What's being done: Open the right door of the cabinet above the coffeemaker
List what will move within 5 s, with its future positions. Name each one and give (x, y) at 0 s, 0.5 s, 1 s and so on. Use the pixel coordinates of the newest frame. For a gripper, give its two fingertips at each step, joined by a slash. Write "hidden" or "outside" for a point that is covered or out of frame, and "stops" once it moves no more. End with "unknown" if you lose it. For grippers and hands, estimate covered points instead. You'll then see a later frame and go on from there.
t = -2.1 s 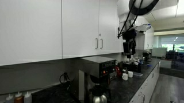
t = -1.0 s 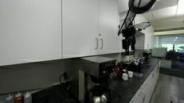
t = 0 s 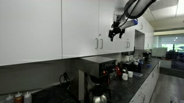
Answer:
gripper: (119, 38)/(112, 41) (116, 38)/(108, 41) (114, 39)/(107, 42) (114, 39)/(107, 42) (114, 37)/(106, 40) (111, 38)/(104, 40) (109, 39)/(102, 41) (108, 39)/(100, 41) (108, 37)/(101, 40) (108, 39)/(101, 41) (109, 41)/(102, 43)

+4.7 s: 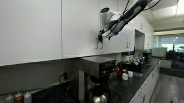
gripper: (108, 40)/(101, 42) (109, 40)/(102, 43) (109, 39)/(102, 42) (109, 39)/(102, 42) (109, 39)/(102, 41) (110, 38)/(103, 41) (112, 38)/(105, 40) (115, 38)/(107, 40) (115, 38)/(107, 41) (116, 38)/(108, 41) (117, 38)/(109, 41)

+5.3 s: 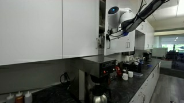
white cabinet door with lock: (111, 26) (112, 26) (114, 26) (115, 27) (117, 27) (119, 27) (121, 27) stops
gripper: (117, 38)/(109, 41) (119, 38)/(111, 41) (122, 38)/(114, 41) (125, 38)/(117, 40) (129, 37)/(120, 40) (132, 37)/(123, 40) (139, 36)/(129, 40) (141, 36)/(132, 40) (134, 36)/(126, 40) (128, 35)/(120, 39) (127, 30)/(119, 35)

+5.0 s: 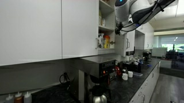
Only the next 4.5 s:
white cabinet door with lock: (121, 27) (122, 27) (125, 27) (127, 27) (129, 27) (130, 27) (131, 27) stops
gripper: (127, 30)/(119, 35) (131, 28)/(123, 33) (138, 26)/(129, 32) (143, 25)/(134, 31) (147, 24)/(138, 31) (134, 27)/(125, 32) (118, 29)/(110, 33) (113, 32)/(106, 33) (115, 38)/(108, 37) (125, 35)/(118, 35)

